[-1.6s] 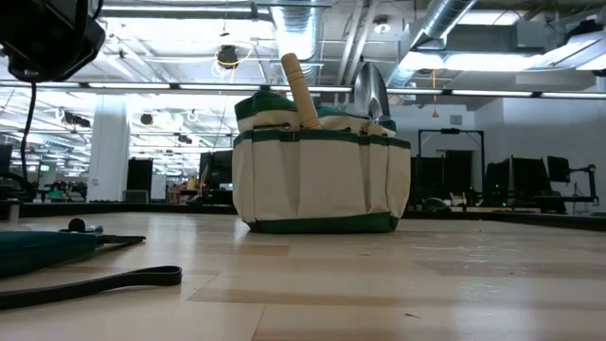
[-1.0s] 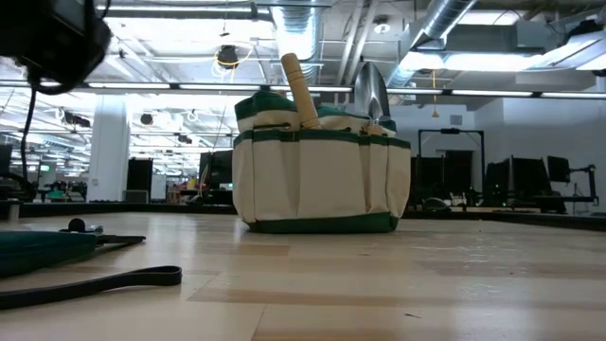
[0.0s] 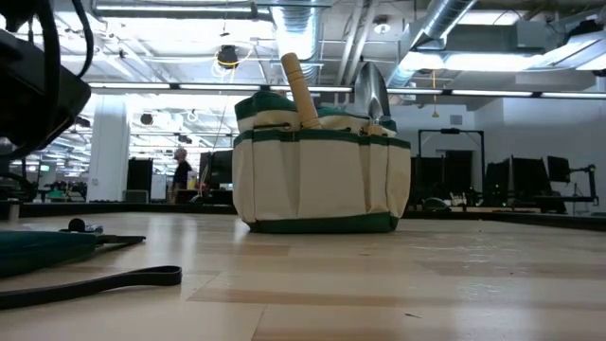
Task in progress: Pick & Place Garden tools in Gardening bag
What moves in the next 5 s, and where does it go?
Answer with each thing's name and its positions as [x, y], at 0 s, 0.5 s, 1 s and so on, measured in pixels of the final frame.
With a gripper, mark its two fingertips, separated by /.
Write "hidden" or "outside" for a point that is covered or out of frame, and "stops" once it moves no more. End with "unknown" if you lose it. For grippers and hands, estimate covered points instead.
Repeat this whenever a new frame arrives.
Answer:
green-handled pruning shears: [43, 252] [74, 158] [106, 64] [181, 8] [207, 2] [206, 2] [185, 3] [169, 12] [193, 28] [217, 44] [231, 60]

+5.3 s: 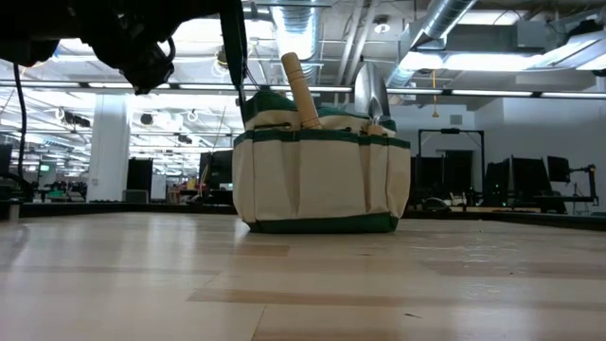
green-handled pruning shears: [238, 70] [237, 79] [236, 88] [237, 97] [243, 106] [246, 115] [241, 122] [234, 125] [238, 132] [244, 139] [250, 146]
robot's left gripper: outside outside [226, 14]/[226, 14] [234, 26]/[234, 26] [240, 37]/[240, 36] [251, 64]/[251, 64] [236, 62]/[236, 62] [229, 67]/[229, 67] [236, 79]/[236, 79] [254, 66]/[254, 66] [254, 94]/[254, 93]

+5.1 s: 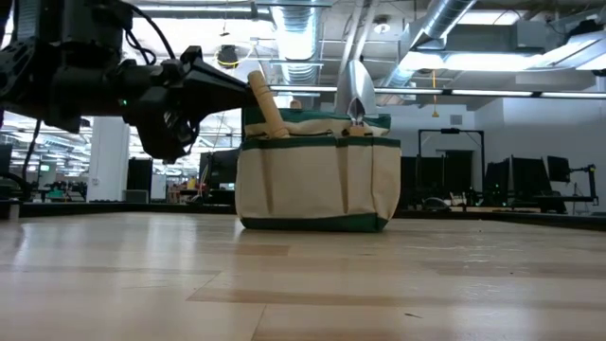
robot's left gripper: [255, 96]/[255, 95] [258, 90]/[257, 86] [253, 49]/[248, 41] outside outside [220, 44]/[220, 44] [211, 38]/[211, 38] [177, 6]/[177, 6] [153, 32]/[153, 32] [156, 72]/[156, 72] [156, 78]/[156, 78]
robot's right gripper: outside outside outside outside outside outside outside [433, 8]/[433, 8] [442, 46]/[442, 46] [450, 78]/[450, 78] [446, 108]/[446, 108]

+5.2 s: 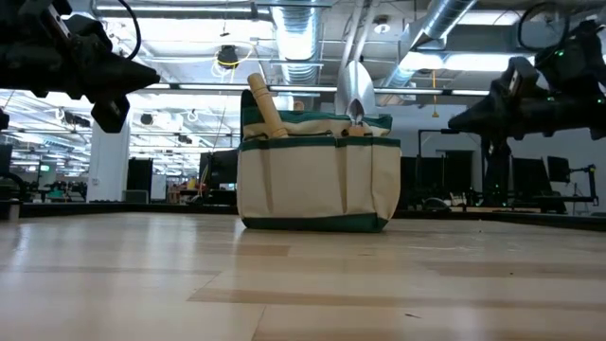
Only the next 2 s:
robot's right gripper: [447, 121]/[447, 121] [450, 138]/[450, 138] stops

